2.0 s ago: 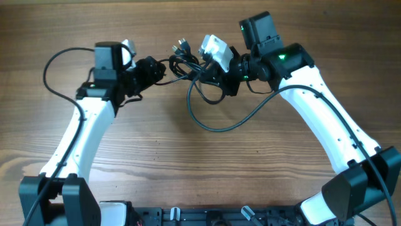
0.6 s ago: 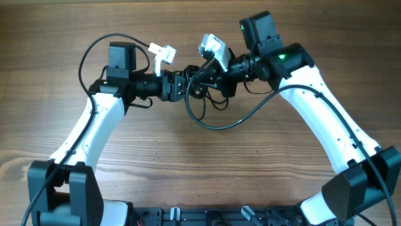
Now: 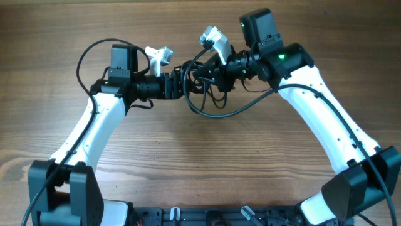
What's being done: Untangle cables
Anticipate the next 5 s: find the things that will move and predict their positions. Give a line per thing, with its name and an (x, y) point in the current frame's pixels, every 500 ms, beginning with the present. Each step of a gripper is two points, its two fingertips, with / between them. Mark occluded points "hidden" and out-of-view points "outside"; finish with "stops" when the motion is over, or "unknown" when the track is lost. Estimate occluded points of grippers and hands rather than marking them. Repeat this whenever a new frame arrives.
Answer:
tangled black cables: (201, 85) (199, 85) (199, 83) (202, 78) (204, 73) (210, 101) (211, 110) (211, 110) (210, 110) (210, 105) (208, 86)
robot's left gripper: (185, 85)/(195, 85) (179, 87)/(190, 86) (182, 92)/(192, 92) (187, 80)/(194, 80) (193, 73)/(201, 72) (188, 84)/(188, 84) (175, 90)/(175, 90) (165, 90)/(168, 87) (165, 91)/(168, 87) (166, 89)/(167, 88) (175, 62)/(182, 56)
robot's right gripper: (195, 75)/(195, 75) (195, 75)/(195, 75) (194, 75)/(195, 74) (195, 75)/(195, 75) (195, 76)/(195, 76) (198, 71)/(212, 64) (212, 82)/(222, 81) (191, 105)/(205, 106) (192, 106)/(201, 106) (195, 102)/(195, 102) (201, 93)/(201, 93)

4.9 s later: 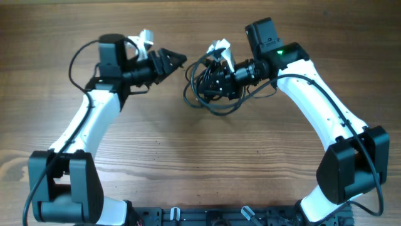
tangled black cables: (208, 85) (209, 88) (211, 89) (215, 90) (218, 86) (213, 79) (208, 90) (196, 108) (201, 102) (200, 67) (194, 78)
robot's left gripper: (177, 65)/(185, 58) (190, 70)/(194, 66) (202, 79)/(209, 77) (209, 77)/(214, 77) (201, 77)/(201, 77) (180, 88)/(180, 87) (147, 95)/(147, 95) (125, 98)/(125, 98) (175, 75)/(175, 75) (191, 10)/(192, 10) (171, 34)/(175, 27)
robot's right gripper: (200, 90)/(200, 90) (201, 93)/(201, 93) (201, 92)/(201, 91) (200, 90)/(200, 90) (223, 52)/(223, 52) (250, 54)/(251, 54) (300, 68)/(301, 69) (319, 60)/(319, 60) (252, 59)/(258, 58) (231, 60)/(235, 57) (231, 65)/(239, 65)

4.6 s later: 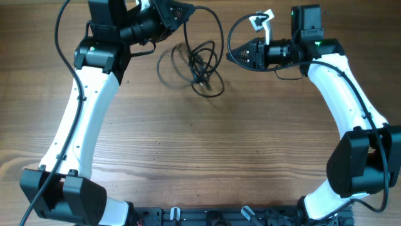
tangled black cables: (199, 61) (191, 84) (184, 105) (184, 105) (184, 105) (186, 102) (193, 95) (203, 87) (249, 75) (292, 67) (268, 74)
robot's left gripper: (192, 9)/(192, 9) (168, 50)/(185, 28) (158, 83)/(181, 73) (155, 86)/(173, 79) (159, 90)/(176, 83) (166, 93)/(180, 87) (186, 95)/(196, 89) (194, 95)/(205, 88) (197, 96)/(208, 89) (186, 100)/(196, 94) (177, 63)/(195, 53)
robot's right gripper: (228, 56)/(232, 53) (234, 67)/(243, 68) (206, 88)/(216, 85) (195, 89)/(206, 86) (196, 86)/(200, 85) (197, 86)/(197, 86) (204, 67)/(204, 67) (250, 33)/(251, 33) outside outside outside

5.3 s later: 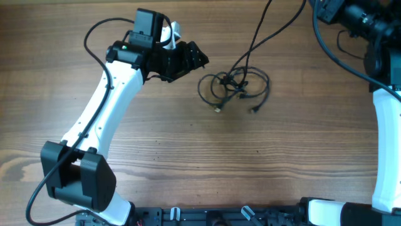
tangled black cables: (241, 78) (251, 83) (262, 82) (264, 83) (258, 83) (231, 65) (206, 59) (210, 66) (210, 66) (235, 57) (229, 50)
robot's left gripper: (191, 70)/(208, 61) (201, 80)/(220, 69) (218, 67)/(236, 58) (254, 86)/(273, 83) (246, 87)/(246, 87) (223, 54)/(223, 54) (199, 43)/(199, 43) (206, 47)/(206, 47) (207, 46)/(207, 46) (203, 44)/(203, 44) (174, 44)/(174, 44)
robot's right gripper: outside (287, 1)/(295, 6) (290, 21)/(304, 28) (291, 26)/(306, 32) (291, 28)/(307, 33) (252, 42)/(263, 42) (237, 51)/(242, 48) (213, 55)/(218, 53) (214, 54)/(215, 54) (257, 49)/(257, 49) (268, 50)/(269, 51)

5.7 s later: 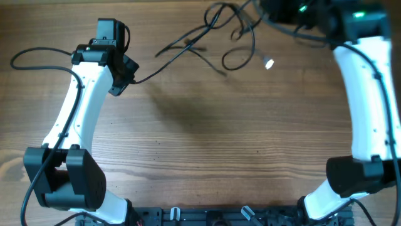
tangled black cables: (214, 41) (221, 52) (223, 77) (220, 101) (219, 100) (220, 101) (221, 101) (211, 92) (192, 84) (179, 81) (178, 81)
robot's left gripper: (124, 80)/(124, 80) (120, 82)/(120, 82) (124, 80)/(124, 80) (156, 77)/(173, 71) (195, 71)/(218, 66) (225, 88)/(242, 83) (225, 90)/(225, 90) (191, 38)/(191, 38) (156, 11)/(156, 11) outside outside
robot's right gripper: outside (294, 3)/(294, 3) (257, 17)/(268, 17) (249, 22)/(269, 21) (252, 22)/(275, 20) (257, 26)/(281, 24) (256, 26)/(282, 24) (246, 31)/(267, 29) (223, 38)/(241, 32) (202, 56)/(218, 48) (189, 60)/(199, 53)

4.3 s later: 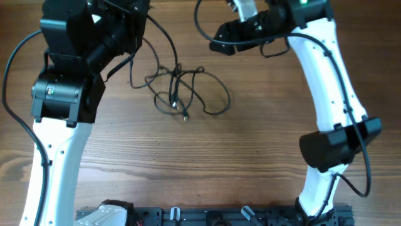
tangled black cables: (179, 83) (180, 79) (174, 84) (171, 86) (173, 88) (173, 89) (174, 89) (180, 86) (185, 84) (186, 105) (187, 112)
robot's left gripper: outside outside outside outside (172, 23)/(172, 23) (143, 9)/(143, 9) outside outside (121, 38)/(121, 38) (112, 46)/(112, 46) (111, 48)/(111, 48)
robot's right gripper: (210, 48)/(227, 42) (193, 61)/(206, 51) (187, 59)/(190, 58) (188, 57)/(194, 57) (193, 46)/(201, 44) (163, 59)/(171, 54) (148, 58)/(156, 51) (155, 64)/(156, 64) (194, 50)/(194, 50) (191, 76)/(191, 76) (193, 101)/(193, 101)

